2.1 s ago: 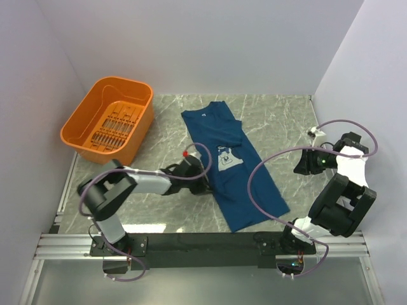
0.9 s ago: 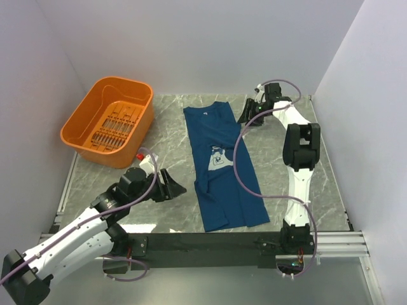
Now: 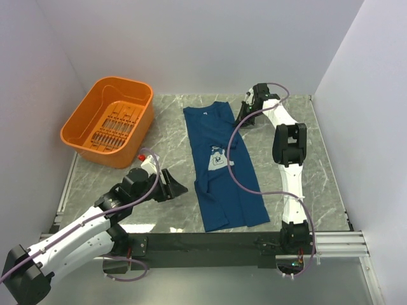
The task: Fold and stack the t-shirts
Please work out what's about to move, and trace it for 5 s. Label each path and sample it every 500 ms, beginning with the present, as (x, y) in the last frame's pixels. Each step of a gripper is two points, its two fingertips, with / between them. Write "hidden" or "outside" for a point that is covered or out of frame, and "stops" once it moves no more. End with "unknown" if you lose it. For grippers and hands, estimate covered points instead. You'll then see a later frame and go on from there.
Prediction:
dark blue t-shirt: (225, 168) (234, 159) (237, 157) (238, 156) (236, 159) stops
robot's left gripper: (178, 191)/(187, 189) (181, 194)/(190, 192) (204, 202)/(215, 203) (211, 206)/(215, 206) (205, 212)/(209, 213) (189, 193)/(204, 194) (177, 197)/(191, 195) (178, 200)/(191, 199) (179, 200)/(191, 199) (179, 201)/(192, 200) (183, 204)/(195, 203)
robot's right gripper: (233, 127)/(233, 127) (251, 121)/(251, 121) (259, 120)/(263, 122) (267, 148)/(272, 148) (266, 168)/(271, 168) (248, 172)/(251, 169) (214, 172)/(218, 171) (213, 183)/(217, 182) (214, 183)/(214, 183) (217, 184)/(217, 184) (222, 182)/(225, 181)

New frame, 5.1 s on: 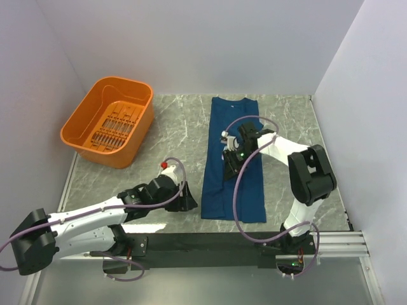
robot's left gripper: (184, 204)/(196, 205) (196, 209)/(207, 216) (208, 205)/(212, 221) (218, 207)/(219, 219) (220, 214)/(221, 216) (220, 215)/(221, 222) (212, 206)/(215, 225) (203, 191)/(212, 213) (181, 185)/(198, 201) stops
robot's right gripper: (224, 180)/(226, 179) (252, 187)/(257, 173) (257, 203)/(256, 187) (258, 206)/(257, 191) (258, 206)/(258, 191) (259, 206)/(258, 192) (264, 201)/(263, 185) (273, 165)/(279, 155) (259, 119)/(268, 120) (258, 122)/(265, 125) (261, 125)/(261, 125)

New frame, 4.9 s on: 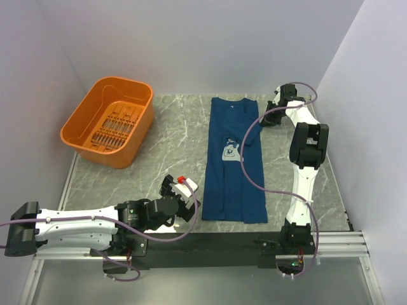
dark blue t-shirt: (235, 161) (235, 161) (235, 161) (235, 161) (235, 161) (235, 161) (235, 161) (235, 161) (234, 162) (234, 159) (235, 149)
robot's left gripper: (179, 185)/(197, 201) (179, 185)/(197, 201) (179, 185)/(197, 201) (183, 184)/(200, 201) (204, 204)/(205, 226) (208, 210)/(205, 226) (211, 213)/(211, 215) (210, 217)/(210, 217) (211, 217)/(211, 217) (213, 216)/(213, 216) (223, 168)/(223, 168)
robot's right gripper: (260, 125)/(261, 126) (258, 121)/(258, 121) (231, 124)/(234, 124) (236, 141)/(239, 137) (259, 197)/(258, 184) (260, 218)/(258, 205) (261, 220)/(258, 206) (258, 228)/(251, 215) (253, 220)/(251, 217) (252, 210)/(252, 210) (255, 172)/(255, 172)

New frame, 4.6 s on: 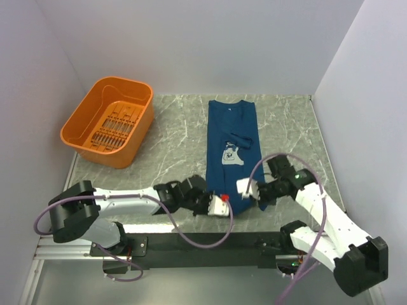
dark blue t-shirt: (234, 158) (235, 146) (235, 142) (234, 140) (234, 139) (234, 137) (234, 137) (234, 137) (234, 137) (234, 139) (236, 148)
robot's left gripper: (215, 208)/(215, 208) (223, 160)/(223, 160) (216, 145)/(216, 145) (214, 139)/(214, 139) (216, 136)/(216, 136) (215, 130)/(215, 130) (213, 113)/(220, 122) (197, 121)/(210, 133) (197, 160)/(210, 166) (205, 166)/(212, 168) (211, 178)/(211, 178)
robot's right gripper: (253, 202)/(253, 202) (254, 163)/(254, 163) (247, 145)/(247, 145) (247, 140)/(247, 140) (247, 137)/(247, 137) (248, 132)/(248, 132) (248, 123)/(255, 118) (257, 137)/(261, 133) (259, 162)/(266, 158) (258, 165)/(264, 164) (265, 174)/(265, 174)

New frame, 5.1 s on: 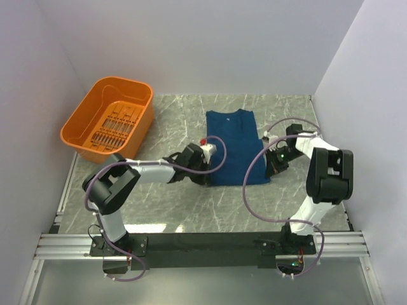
dark blue t-shirt: (236, 149) (235, 161) (235, 161) (235, 161) (234, 161) (233, 160) (234, 157) (235, 143) (231, 133) stops
robot's left gripper: (212, 183)/(212, 183) (207, 183)/(218, 191) (212, 191)/(216, 209) (222, 195)/(223, 211) (223, 199)/(223, 199) (217, 197)/(217, 197) (216, 199)/(216, 199) (218, 129)/(218, 129) (207, 115)/(207, 115) (209, 113)/(209, 113) (201, 102)/(213, 113)
robot's right gripper: (266, 177)/(266, 177) (274, 181)/(279, 175) (271, 201)/(268, 184) (271, 200)/(267, 187) (268, 192)/(268, 192) (266, 193)/(266, 193) (267, 188)/(267, 188) (263, 129)/(263, 129) (245, 109)/(245, 109) (249, 113)/(249, 113) (246, 113)/(257, 109)

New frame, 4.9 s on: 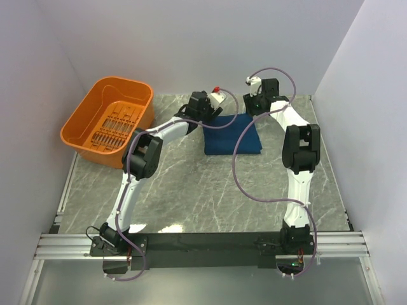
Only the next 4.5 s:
dark blue t-shirt: (232, 135) (232, 135) (232, 135) (232, 135) (230, 135) (230, 135) (243, 135) (275, 134) (294, 134) (294, 134)
robot's left gripper: (204, 105)/(213, 115) (207, 101)/(217, 106) (216, 142)/(223, 144) (212, 138)/(223, 141) (179, 112)/(199, 119) (152, 141)/(172, 145) (147, 153)/(166, 156) (150, 163)/(168, 165) (153, 163)/(170, 166) (139, 157)/(159, 156)
robot's right gripper: (247, 113)/(254, 110) (247, 118)/(247, 118) (239, 141)/(239, 141) (243, 139)/(244, 139) (253, 129)/(263, 129) (248, 135)/(256, 136) (258, 138)/(258, 138) (302, 137)/(302, 137) (308, 133)/(316, 133) (300, 127)/(320, 123)

